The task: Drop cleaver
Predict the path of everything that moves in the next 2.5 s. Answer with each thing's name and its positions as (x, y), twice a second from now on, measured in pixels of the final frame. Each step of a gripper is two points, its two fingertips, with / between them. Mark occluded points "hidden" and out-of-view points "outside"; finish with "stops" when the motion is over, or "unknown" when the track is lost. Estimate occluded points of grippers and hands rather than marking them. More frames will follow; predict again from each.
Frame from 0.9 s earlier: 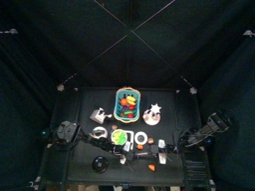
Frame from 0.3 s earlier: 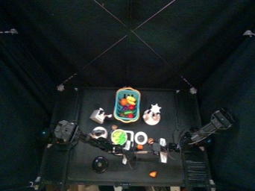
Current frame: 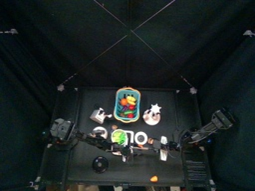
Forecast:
toy cleaver: (145, 149) (148, 134) (150, 132) (151, 133) (151, 134) (152, 132)
orange carrot tip piece: (154, 179) (158, 186) hidden hidden hidden hidden
robot's left gripper: (141, 147)/(140, 156) (135, 139)/(135, 149) (129, 134)/(130, 143) (125, 131)/(127, 140) (124, 130)/(125, 139) (117, 126)/(120, 135)
robot's right gripper: (152, 150)/(152, 148) (155, 139)/(156, 136) (157, 136)/(158, 134) (158, 137)/(159, 135) (156, 140)/(160, 133) (153, 137)/(157, 129)

